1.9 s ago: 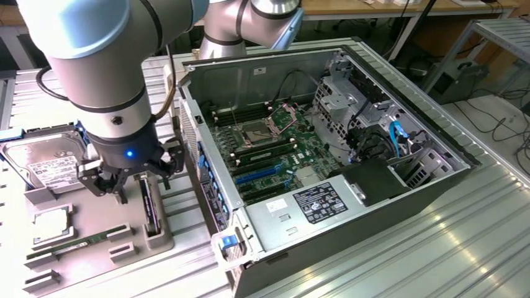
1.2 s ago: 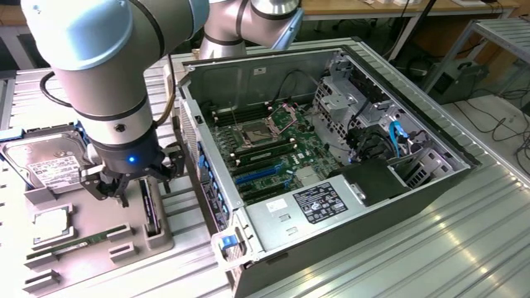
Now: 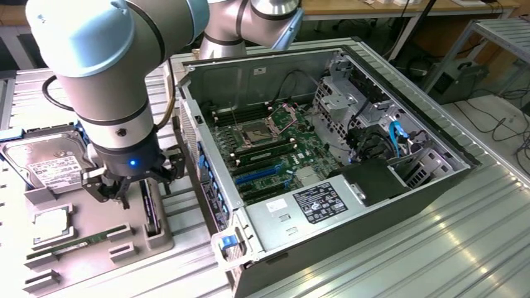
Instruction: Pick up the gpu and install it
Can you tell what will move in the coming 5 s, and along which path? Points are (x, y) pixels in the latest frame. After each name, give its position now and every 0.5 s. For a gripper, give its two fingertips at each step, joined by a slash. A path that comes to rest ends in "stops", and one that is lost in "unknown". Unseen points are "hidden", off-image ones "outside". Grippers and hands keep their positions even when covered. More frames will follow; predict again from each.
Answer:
gripper: (166, 192)/(129, 204) (166, 193)/(130, 204) (160, 195)/(137, 203) (160, 195)/(137, 203) (160, 195)/(137, 203) (160, 195)/(137, 203) (157, 196)/(140, 202) stops

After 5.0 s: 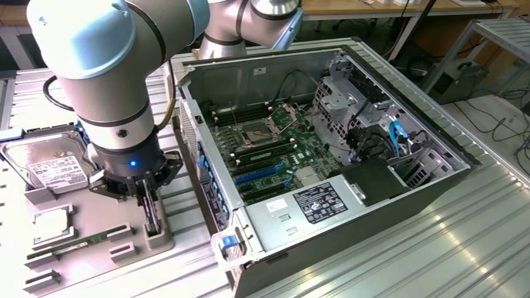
black graphics card: (149, 204) (149, 204) (148, 202) (147, 196) (143, 185) (139, 175) (136, 165) (132, 155) (130, 148) (128, 144) (127, 139)
gripper: (154, 198)/(143, 201) (154, 198)/(143, 201) (153, 195)/(143, 199) (152, 190)/(141, 194) (151, 188)/(140, 191) (145, 169)/(133, 173) (140, 151)/(126, 154) (138, 145)/(124, 148) (136, 141)/(122, 144) (135, 136)/(120, 139) (133, 131)/(118, 134)

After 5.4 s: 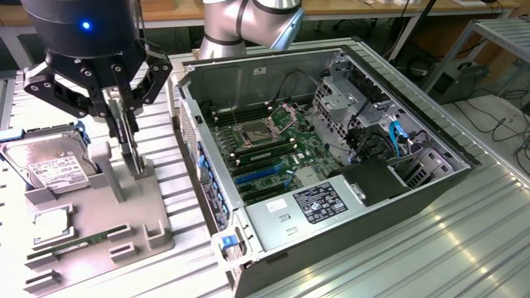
black graphics card: (126, 137) (124, 132) (123, 128) (121, 124) (120, 121) (119, 117) (124, 115) (134, 114) (142, 112) (150, 111) (157, 109)
gripper: (132, 129)/(117, 132) (131, 125)/(116, 129) (129, 119)/(113, 122) (127, 112)/(111, 115) (125, 108)/(109, 112) (125, 108)/(109, 111) (131, 107)/(115, 110) (139, 106)/(124, 109) (149, 104)/(134, 107) (156, 103)/(141, 106) (162, 102)/(148, 105)

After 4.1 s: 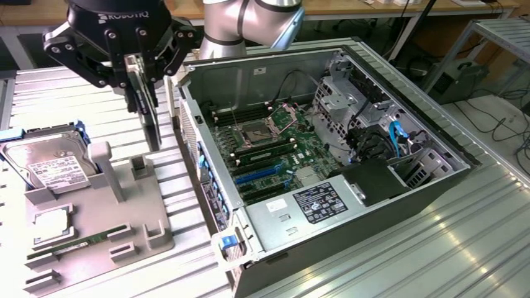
black graphics card: (144, 112) (151, 110) (159, 109) (166, 107) (175, 105) (183, 104) (190, 102) (199, 101) (207, 99) (214, 98) (223, 96)
gripper: (150, 104)/(135, 107) (157, 103)/(142, 106) (164, 102)/(149, 105) (171, 100)/(157, 103) (179, 99)/(165, 102) (186, 98)/(173, 101) (194, 97)/(180, 99) (202, 95)/(189, 98) (210, 94)/(197, 97) (217, 93)/(204, 95) (225, 91)/(213, 94)

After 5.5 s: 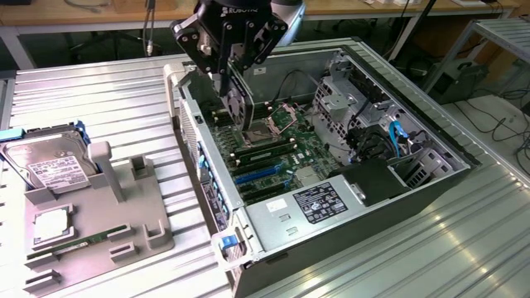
black graphics card: (233, 94) (238, 94) (243, 93) (248, 92) (253, 91) (257, 90) (262, 89) (267, 88) (270, 87) (274, 87) (278, 86)
gripper: (233, 90)/(221, 93) (240, 89)/(229, 91) (246, 88)/(234, 90) (249, 87)/(238, 90) (253, 87)/(242, 89) (257, 86)/(246, 88) (262, 85)/(251, 87) (266, 84)/(256, 87) (270, 84)/(260, 86) (274, 83)/(263, 85) (277, 83)/(267, 85)

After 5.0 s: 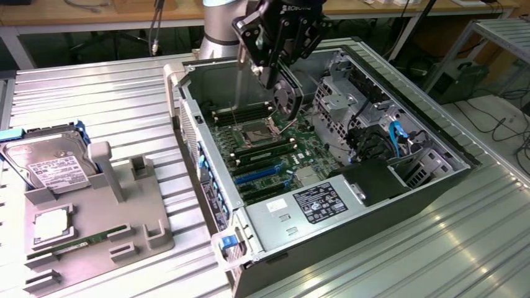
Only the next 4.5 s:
black graphics card: (278, 86) (281, 85) (285, 85) (288, 84) (291, 83) (294, 83) (296, 82) (302, 81) (307, 80) (313, 79)
gripper: (277, 83)/(267, 85) (281, 82)/(271, 84) (284, 81)/(274, 84) (287, 81)/(277, 83) (289, 81)/(280, 83) (292, 80)/(282, 82) (295, 80)/(285, 82) (299, 79)/(290, 81) (306, 78)/(296, 80) (312, 77)/(303, 79)

